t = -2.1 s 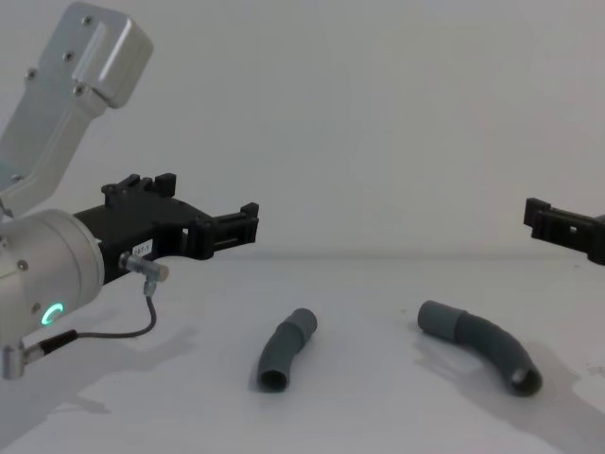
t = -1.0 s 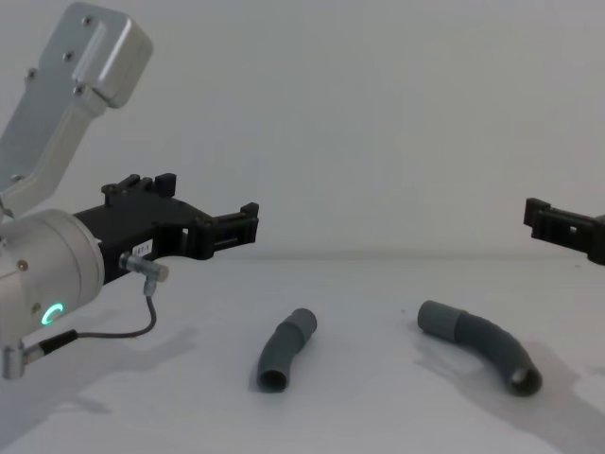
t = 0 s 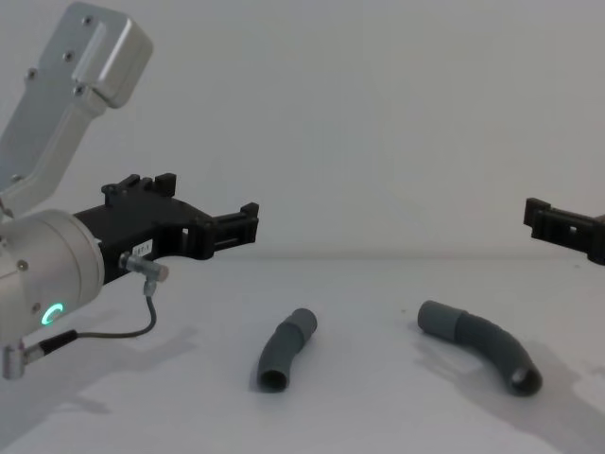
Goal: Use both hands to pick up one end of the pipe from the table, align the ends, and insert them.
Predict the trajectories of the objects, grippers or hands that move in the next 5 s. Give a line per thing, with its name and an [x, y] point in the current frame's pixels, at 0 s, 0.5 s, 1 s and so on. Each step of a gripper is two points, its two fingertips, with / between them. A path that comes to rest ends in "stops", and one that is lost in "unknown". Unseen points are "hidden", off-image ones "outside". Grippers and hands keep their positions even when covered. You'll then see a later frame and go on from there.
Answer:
left gripper: [168, 187]/[251, 222] [179, 190]/[260, 225] [222, 226]/[298, 254] [251, 274]/[326, 295] [256, 304]/[326, 321] [266, 305]/[334, 322] [279, 307]/[348, 326] [280, 314]/[350, 333] [281, 321]/[352, 340] [280, 327]/[351, 344] [275, 329]/[348, 345]
right gripper: [532, 214]/[603, 196] [527, 219]/[603, 204] [520, 249]/[599, 231] [505, 285]/[581, 266] [485, 301]/[560, 284] [468, 321]/[543, 305] [459, 341]/[531, 323] [456, 348]/[528, 329] [453, 354]/[525, 335] [449, 355]/[522, 337] [449, 350]/[516, 333]

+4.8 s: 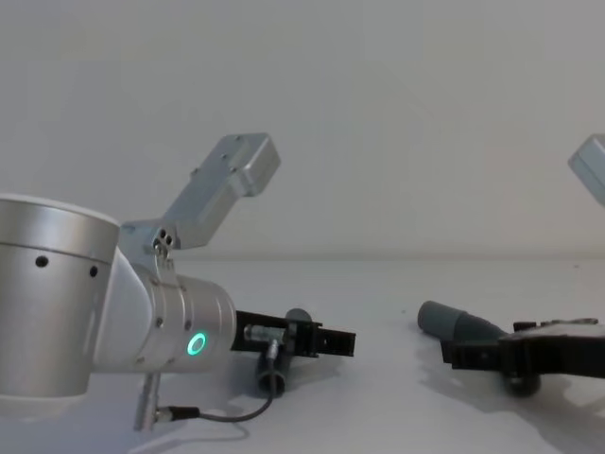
gray hose with wide socket: [481, 341] [480, 342] [473, 346] stops
left gripper: [277, 328]/[350, 344] [273, 329]/[346, 345] [288, 335]/[329, 345] [295, 337]/[321, 345] stops
right gripper: [447, 352]/[520, 334] [453, 347]/[510, 332] [466, 343]/[498, 333] [472, 341]/[493, 333] stops

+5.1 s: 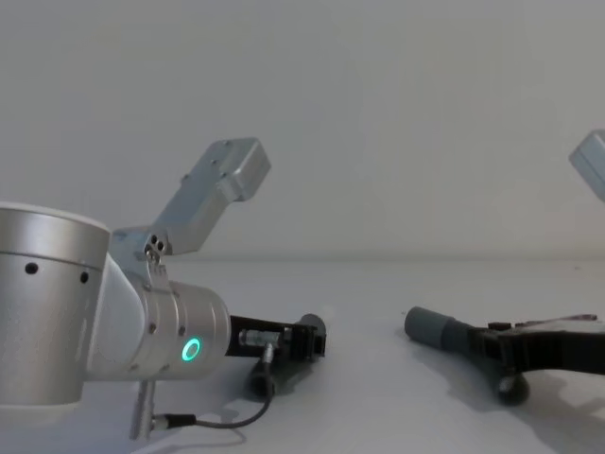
gray hose with white connector: [286, 352] [288, 348] [305, 299] [320, 255] [321, 237] [322, 229] [325, 221] [328, 214] [332, 209] [338, 203] [344, 196]
gray hose with wide socket: [470, 347] [466, 344] [458, 336] [458, 338] [458, 338] [458, 338] [458, 338] [458, 338] [460, 335] [465, 323] [470, 312]
left gripper: [296, 337]/[320, 345] [298, 334]/[322, 342] [309, 285]/[336, 295] [322, 242]/[352, 260] [326, 222]/[355, 246] [328, 213]/[356, 239] [332, 204]/[359, 230] [334, 197]/[362, 223] [337, 192]/[366, 218] [344, 186]/[373, 212] [351, 181]/[380, 206]
right gripper: [473, 341]/[493, 333] [470, 338]/[490, 329] [459, 305]/[476, 298] [472, 294]/[488, 287] [465, 297]/[504, 279] [449, 314]/[499, 290] [429, 332]/[485, 307] [424, 339]/[475, 317] [428, 336]/[472, 318] [439, 321]/[473, 308] [451, 306]/[473, 297]

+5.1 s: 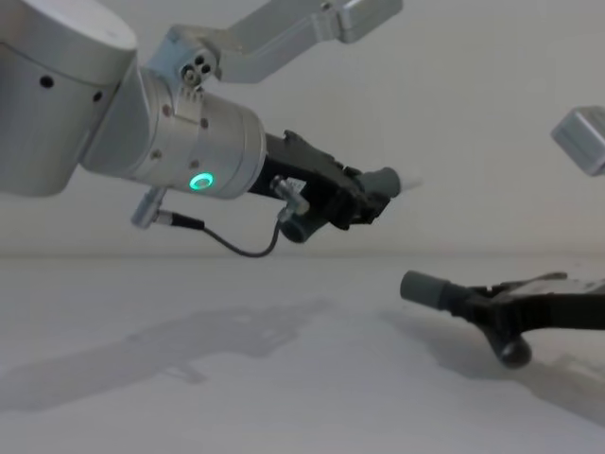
gray hose with white connector: [345, 195] [352, 184] [339, 154] [340, 163] [341, 171] [341, 180] stops
gray hose with wide socket: [471, 309] [505, 266] [553, 225] [559, 208] [566, 192] [572, 175] [554, 177] [540, 184] stops
left gripper: [353, 180]/[381, 205] [365, 166]/[387, 197] [358, 132]/[376, 169] [362, 140]/[376, 179] [366, 148]/[376, 189] [370, 155]/[375, 200] stops
right gripper: [453, 303]/[474, 295] [489, 266]/[507, 249] [545, 232]/[559, 207] [565, 221]/[574, 191] [585, 210]/[590, 175] [603, 199]/[603, 159] [558, 198]/[562, 156] [535, 202]/[539, 161] [534, 202]/[537, 162] [537, 199]/[539, 158] [530, 198]/[532, 159]

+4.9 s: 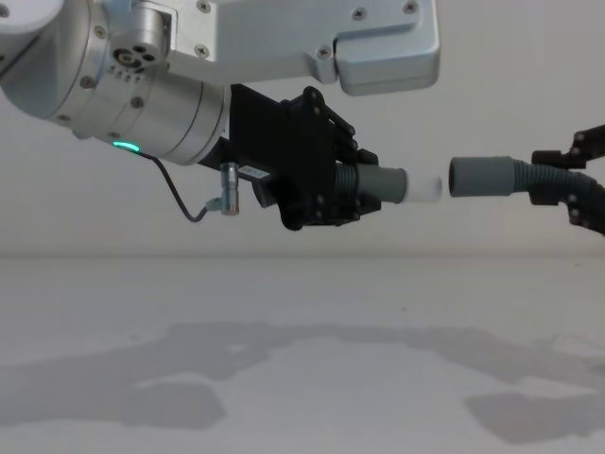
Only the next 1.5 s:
gray hose with wide socket: [539, 183] [530, 187] [521, 191] [515, 194]
right gripper: [533, 198]/[535, 158] [520, 201]/[522, 162] [510, 204]/[511, 166] [506, 207]/[507, 168]

